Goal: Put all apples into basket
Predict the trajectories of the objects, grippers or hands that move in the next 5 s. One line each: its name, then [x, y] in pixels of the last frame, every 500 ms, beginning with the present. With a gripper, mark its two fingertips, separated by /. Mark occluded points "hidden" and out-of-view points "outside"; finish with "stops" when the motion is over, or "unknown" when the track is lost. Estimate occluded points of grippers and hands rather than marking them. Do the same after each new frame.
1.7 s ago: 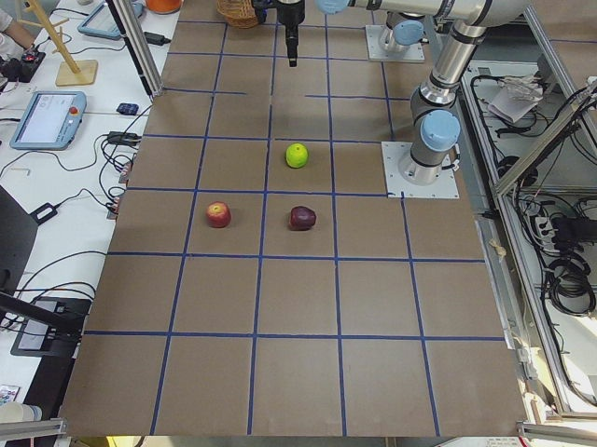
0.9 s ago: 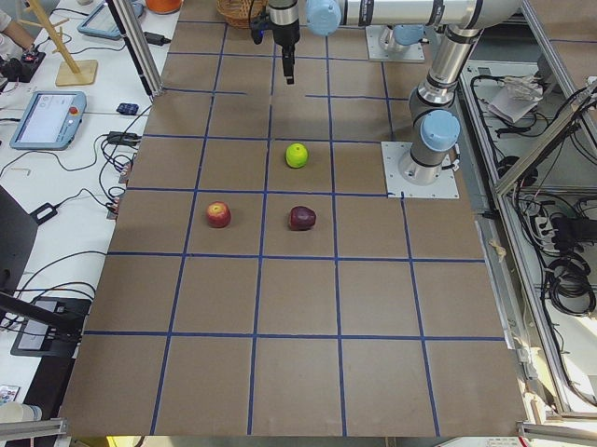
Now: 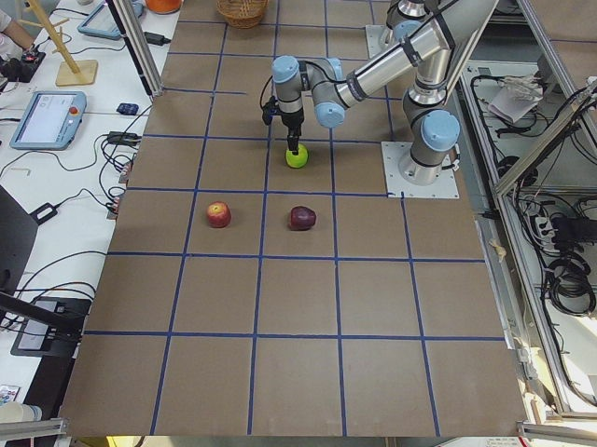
green apple: [297, 156] [297, 156] [295, 156] [293, 157] [289, 150] [281, 120] [274, 89] [269, 88] [264, 88] stops
robot's left gripper: [296, 155]/[299, 137] [297, 164]/[299, 147] [296, 169]/[297, 151] [293, 172]/[295, 155] [291, 164]/[289, 149] [286, 130]/[279, 116] [280, 97]/[269, 86] [276, 92]/[264, 78] [262, 90]/[254, 75] [262, 125]/[263, 110] [282, 180]/[288, 161]
robot's right gripper: outside outside outside outside outside outside outside [296, 7]/outside [297, 16]/[299, 4] [283, 43]/[287, 31] [270, 70]/[273, 57]

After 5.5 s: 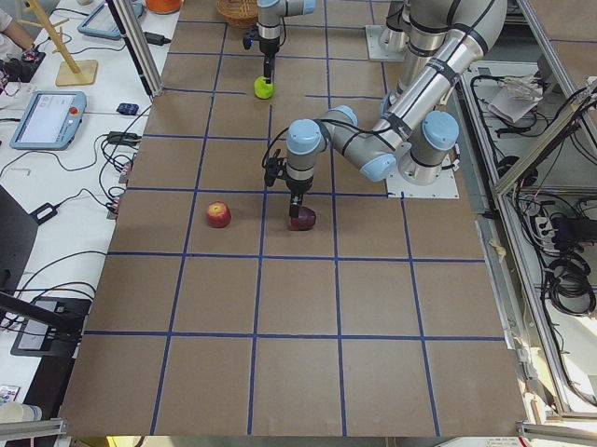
green apple: [264, 88] [264, 88] [263, 82] [257, 64] [254, 50] hidden hidden hidden hidden hidden hidden
dark red apple: [302, 218] [302, 218] [300, 209] [292, 176] [286, 140] [283, 99] [281, 96] [279, 94] stops
robot's left gripper: [295, 216]/[299, 194] [297, 227]/[301, 204] [296, 232]/[300, 211] [287, 208]/[289, 191] [283, 153]/[280, 138] [285, 110]/[277, 97] [282, 103]/[272, 87] [265, 101]/[257, 84] [241, 154]/[243, 134] [222, 203]/[233, 182] [214, 218]/[225, 197]
robot's right gripper: [269, 85]/[272, 72] [265, 90]/[268, 77] [262, 94]/[265, 81] [262, 92]/[265, 79] [249, 42]/[255, 32] outside outside outside outside [253, 10]/outside [263, 42]/[258, 32]

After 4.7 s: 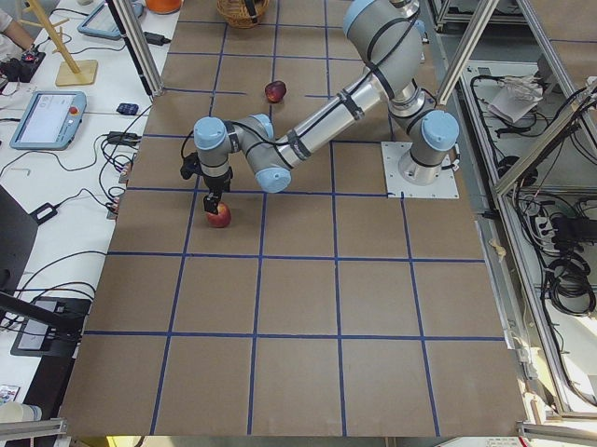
dark red apple: [275, 91] [275, 91] [275, 91] [275, 91] [275, 91] hidden hidden hidden hidden hidden [248, 3]
red-yellow apple: [218, 214] [218, 214] [219, 214] [229, 200] [248, 169] [260, 137] [270, 110] [278, 93] stops
robot's left gripper: [216, 213]/[227, 192] [214, 221]/[225, 200] [214, 225]/[224, 205] [223, 215]/[230, 198] [248, 178]/[250, 161] [265, 142]/[263, 126] [272, 115]/[266, 102] [281, 94]/[273, 82] [280, 89]/[272, 74] [283, 80]/[279, 64] [295, 76]/[293, 58]
robot's right gripper: [256, 26]/[253, 14] [270, 58]/[263, 48] [279, 85]/[271, 75] [283, 93]/[275, 83] [284, 98]/[276, 89] [278, 90]/[272, 83] [261, 46]/[259, 37] [251, 7]/outside outside [249, 6]/outside [248, 4]/outside

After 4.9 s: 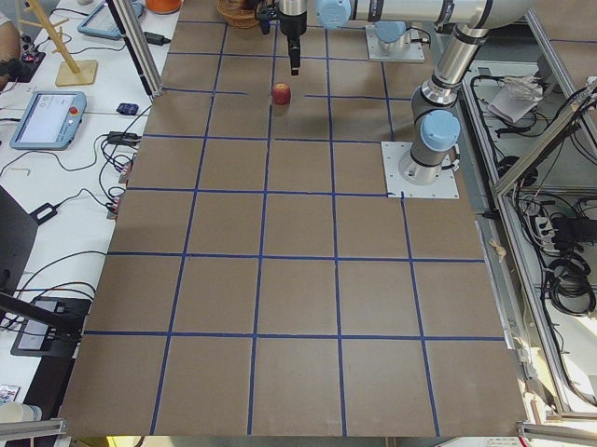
red-yellow apple: [281, 93] [281, 93] [281, 93] [281, 93] [281, 93] [281, 93] [281, 93] [279, 90] [273, 81] [266, 62] [257, 38]
robot's right gripper: [248, 5]/outside outside outside [263, 25]/[263, 13] [269, 58]/[271, 47] [275, 82]/[278, 72] [279, 94]/[283, 84] [279, 100]/[282, 89] [274, 96]/[277, 88] [253, 51]/[258, 43] [241, 8]/outside

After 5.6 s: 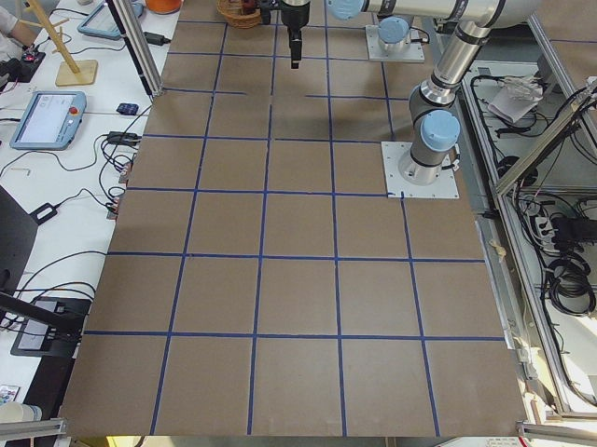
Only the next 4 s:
robot's right gripper: [247, 5]/outside [247, 8]/[251, 0] [246, 12]/[250, 4] outside outside outside outside outside outside

